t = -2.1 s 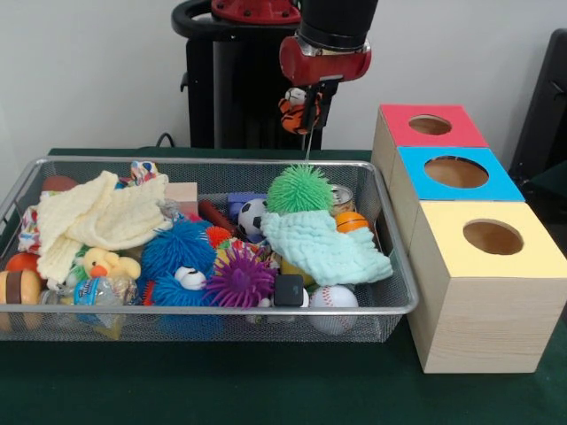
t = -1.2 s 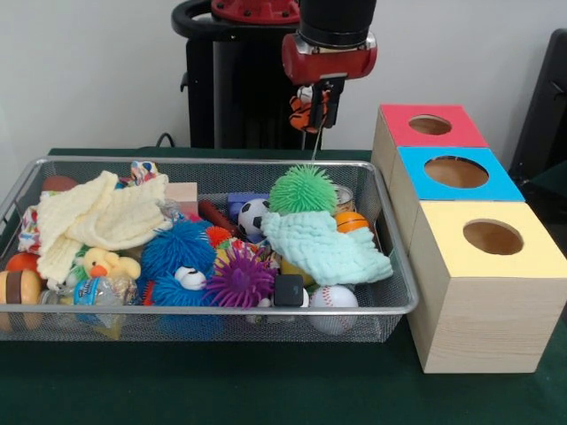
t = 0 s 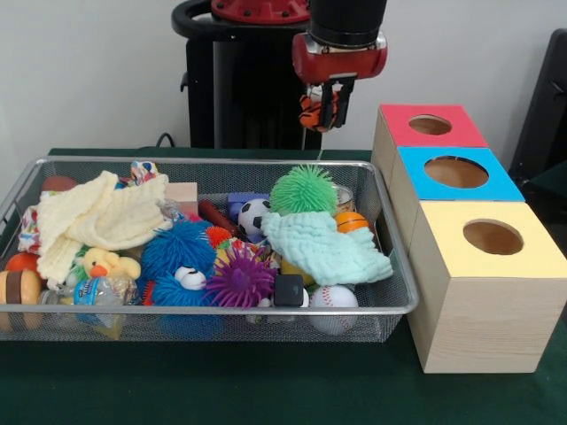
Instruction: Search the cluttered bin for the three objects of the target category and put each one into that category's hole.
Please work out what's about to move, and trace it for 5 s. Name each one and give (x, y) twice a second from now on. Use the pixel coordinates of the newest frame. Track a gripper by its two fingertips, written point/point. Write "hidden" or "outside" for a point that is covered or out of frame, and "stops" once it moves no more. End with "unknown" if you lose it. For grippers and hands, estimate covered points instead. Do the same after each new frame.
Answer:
tiger plush toy: (318, 109) (340, 101) (355, 93) (364, 90) (373, 87) (381, 84) (388, 88) (393, 90) (398, 93) (405, 102) (412, 109)
green spiky ball: (304, 194) (314, 193) (330, 190) (337, 189) (354, 186) (356, 184) (357, 182) stops
gripper: (332, 124)/(332, 124) (354, 114)/(354, 114) (365, 108)/(365, 108) (373, 104)/(373, 104) (381, 101)/(381, 101) (390, 100)/(390, 100) (395, 102)/(395, 102) (399, 105)/(399, 105) (403, 108)/(403, 108) (411, 119)/(411, 119) (418, 126)/(418, 126)

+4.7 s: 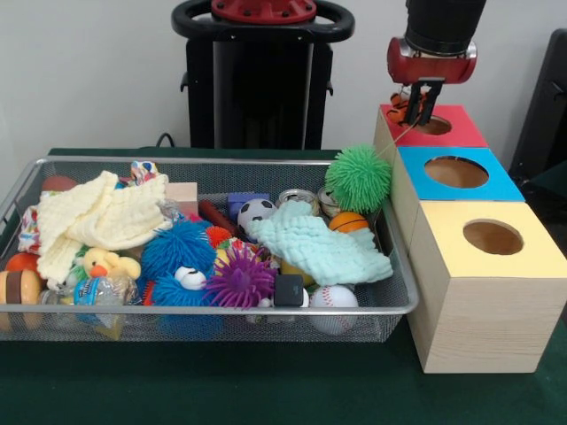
tiger plush toy: (408, 106) (414, 111) (417, 114) (419, 115) (422, 115) (424, 115) (424, 112) (421, 109) stops
gripper: (412, 122)/(412, 122) (419, 128)/(419, 128) (420, 130)/(420, 130) (421, 131)/(421, 131) (425, 132)/(425, 132) (427, 131)/(427, 131) (427, 127)/(427, 127) (423, 125)/(423, 125) (416, 130)/(416, 130) stops

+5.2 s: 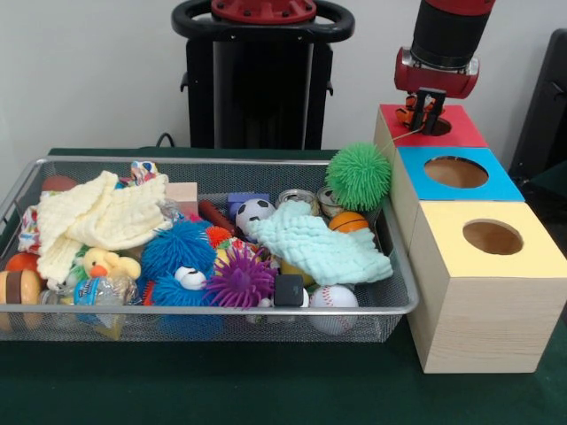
green spiky ball: (359, 176) (359, 176) (359, 176) (359, 176) (359, 176) (359, 176) (338, 193) (321, 197) stops
gripper: (416, 130)/(416, 130) (416, 130)/(416, 130) (417, 130)/(417, 130) (417, 130)/(417, 130) (417, 130)/(417, 130) (416, 130)/(416, 130) (431, 131)/(403, 126) stops

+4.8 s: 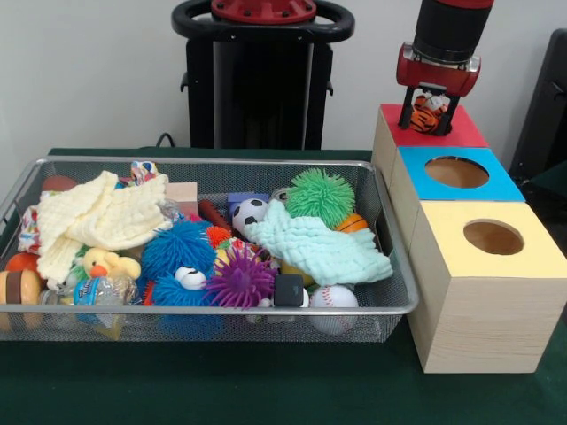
gripper: (431, 131)/(403, 125) (431, 131)/(403, 125) (430, 131)/(402, 125) (435, 129)/(408, 123) (449, 131)/(421, 126) (464, 123)/(436, 119) (475, 117)/(445, 112) (479, 104)/(449, 99) (477, 87)/(447, 83) (475, 81)/(444, 77) (457, 79)/(457, 79)

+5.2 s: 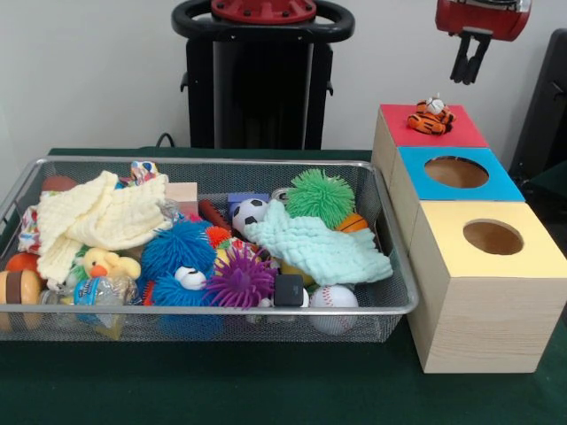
gripper: (456, 79)/(456, 79) (449, 77)/(449, 77) (429, 76)/(429, 76) (405, 73)/(405, 73) (391, 77)/(391, 77) (388, 83)/(388, 83) (396, 83)/(396, 83) (402, 81)/(402, 81) (411, 91)/(411, 91) (417, 102)/(417, 102) (418, 109)/(418, 109)

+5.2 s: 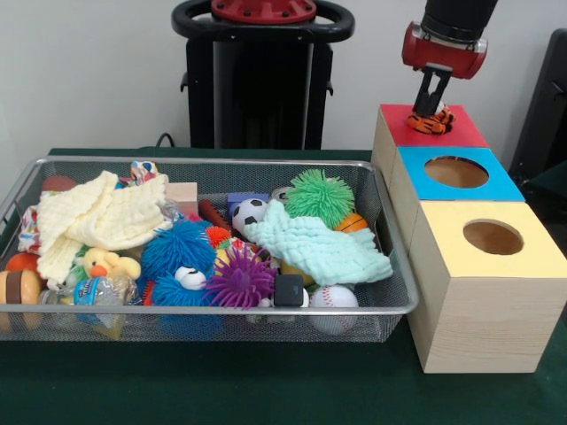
gripper: (418, 112)/(418, 112) (419, 115)/(419, 115) (423, 124)/(423, 124) (421, 126)/(421, 126) (416, 128)/(416, 128) (416, 130)/(416, 130) (418, 141)/(418, 141) (415, 163)/(415, 163) (414, 161)/(414, 161) (412, 152)/(412, 152) (419, 126)/(419, 126)

